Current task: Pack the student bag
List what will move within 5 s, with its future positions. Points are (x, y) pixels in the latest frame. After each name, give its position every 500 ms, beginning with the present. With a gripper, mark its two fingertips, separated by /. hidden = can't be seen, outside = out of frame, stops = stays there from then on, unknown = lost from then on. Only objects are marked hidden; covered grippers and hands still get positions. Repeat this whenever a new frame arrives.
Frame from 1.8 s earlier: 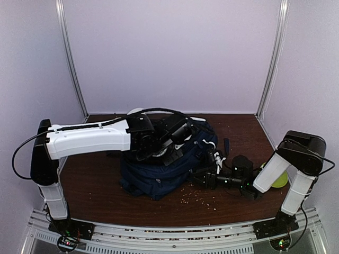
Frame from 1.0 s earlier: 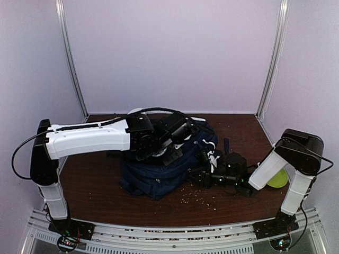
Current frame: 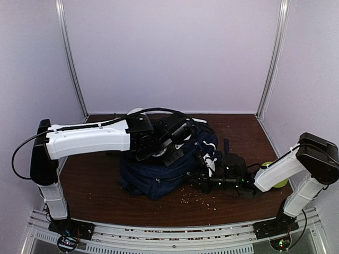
navy blue backpack: (168, 159) (169, 160) (170, 160) (170, 160) (170, 160) (171, 160) (173, 160) (180, 159) stops
robot's left gripper: (172, 148)/(173, 150) (176, 151)/(177, 153) (179, 153)/(180, 154) (181, 154)/(183, 155) (182, 148)/(191, 155) (139, 135)/(162, 144) (123, 164)/(141, 164) (153, 172)/(155, 172) (150, 168)/(167, 167) (133, 153)/(152, 152) (145, 153)/(160, 151)
robot's right gripper: (187, 179)/(187, 178) (186, 186)/(186, 186) (177, 194)/(177, 193) (164, 194)/(164, 194) (171, 199)/(175, 192) (202, 168)/(211, 168) (212, 165)/(219, 171) (203, 159)/(209, 164) (221, 144)/(233, 153) (227, 150)/(244, 157) (204, 147)/(219, 155)

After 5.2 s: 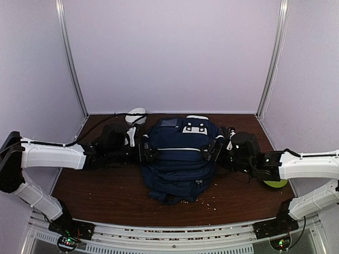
robot's left gripper: (146, 155)/(159, 152) (135, 161)/(147, 159) (124, 159)/(138, 157) (139, 170)/(151, 167) (148, 172)/(152, 171) (163, 176)/(164, 176) (158, 173)/(171, 171) (92, 135)/(111, 131) (78, 132)/(94, 126) (76, 125)/(95, 125) (74, 122)/(95, 124)
robot's right gripper: (201, 148)/(216, 156) (195, 152)/(203, 155) (198, 145)/(212, 149) (205, 173)/(217, 173) (195, 176)/(208, 177) (206, 164)/(216, 171) (204, 157)/(217, 165) (242, 142)/(259, 150) (258, 128)/(277, 138) (259, 131)/(277, 140) (251, 124)/(271, 131)

